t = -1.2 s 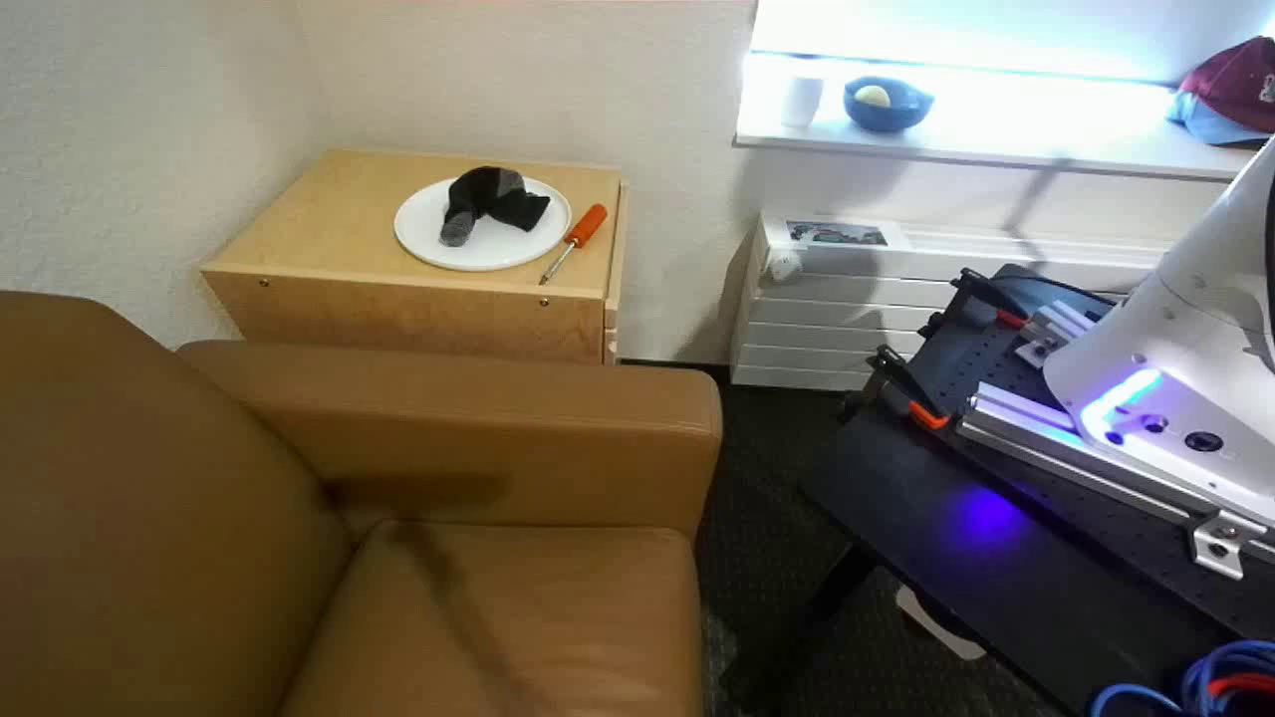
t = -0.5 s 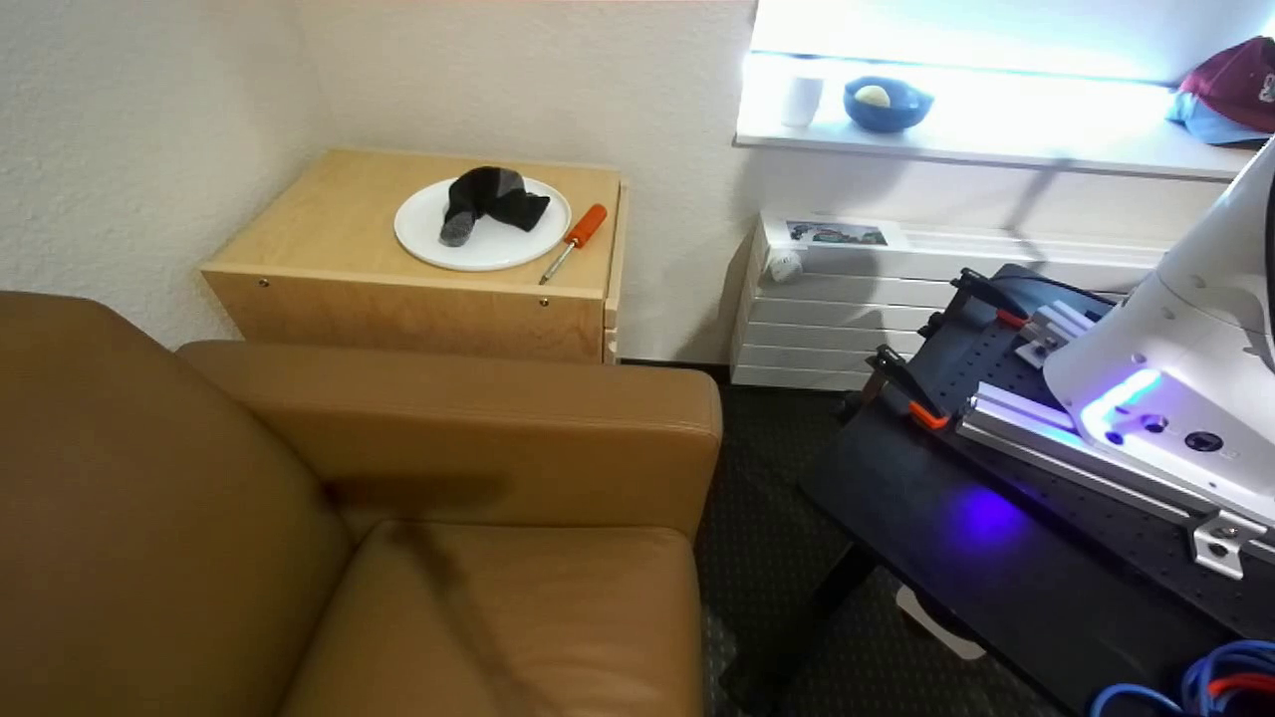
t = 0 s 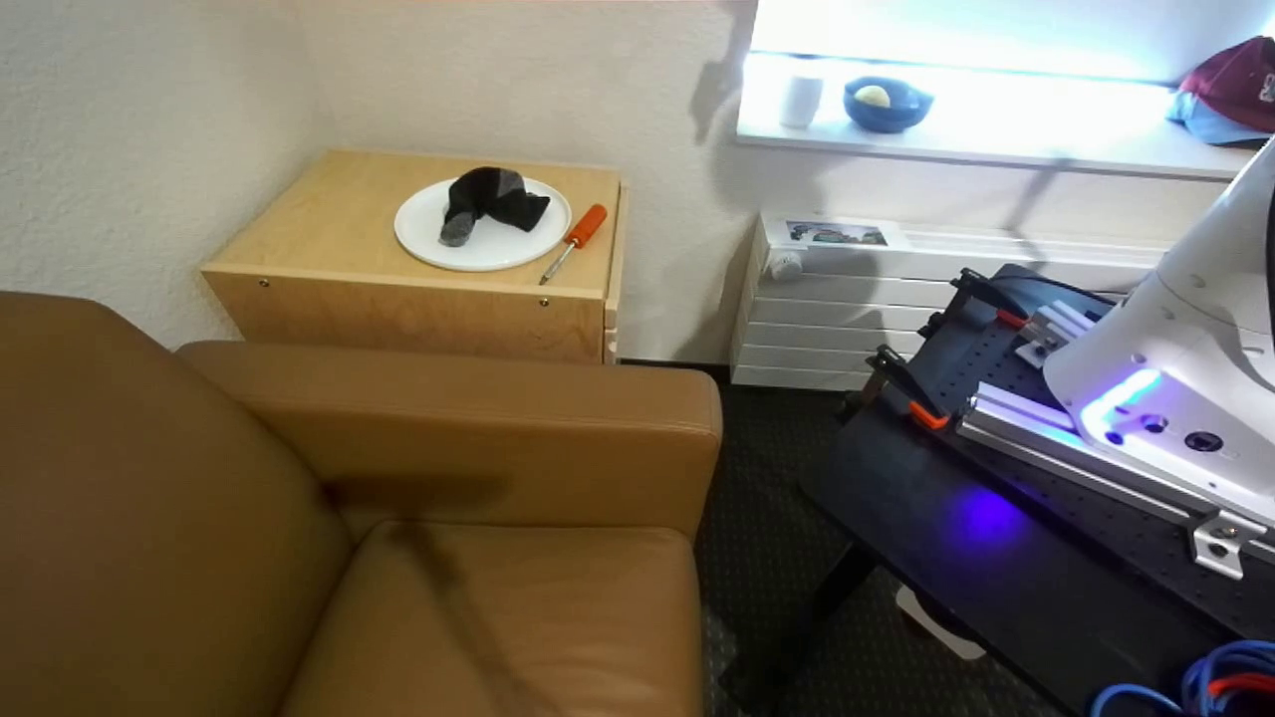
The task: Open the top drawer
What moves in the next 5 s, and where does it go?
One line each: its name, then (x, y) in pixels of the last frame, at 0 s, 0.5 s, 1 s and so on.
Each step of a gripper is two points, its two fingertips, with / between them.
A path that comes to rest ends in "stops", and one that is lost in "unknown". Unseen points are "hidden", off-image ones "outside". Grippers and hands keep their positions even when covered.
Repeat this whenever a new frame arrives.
gripper: outside (850, 46)/(833, 32) (838, 63)/(821, 51) (777, 110)/(761, 118) (752, 76)/(726, 81) (707, 156)/(674, 167) (701, 194)/(663, 204) (691, 220)/(645, 215) (689, 230)/(642, 223) (675, 235)/(628, 224) (677, 247)/(629, 231)

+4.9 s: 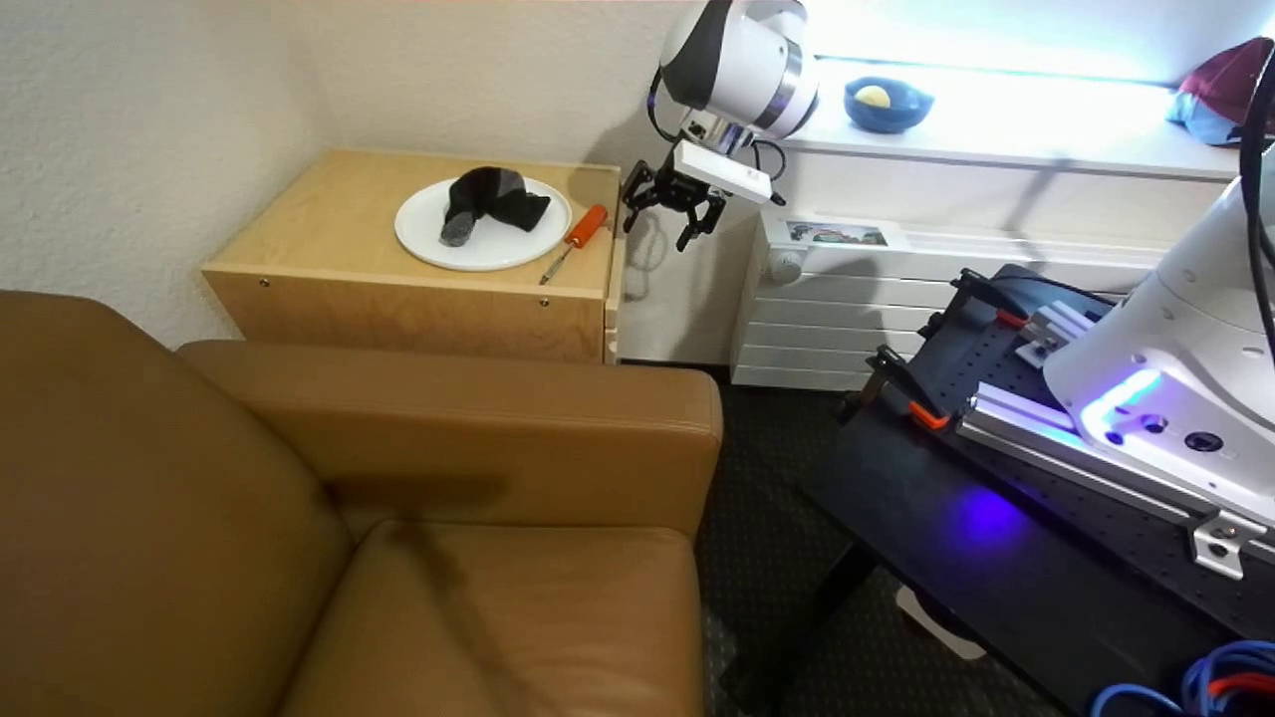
light wooden drawer: (616, 247) (616, 247) (616, 247) (616, 247) (616, 247) (616, 247) (616, 247) (616, 247) (616, 247) (622, 249) (657, 253)
gripper: (677, 247)/(629, 231) (687, 261)/(639, 247) (674, 285)/(627, 269) (674, 285)/(627, 268) (663, 273)/(615, 255) (664, 275)/(616, 257) (663, 279)/(617, 259) (657, 273)/(614, 254) (655, 274)/(613, 255) (664, 278)/(621, 254) (735, 277)/(689, 257)

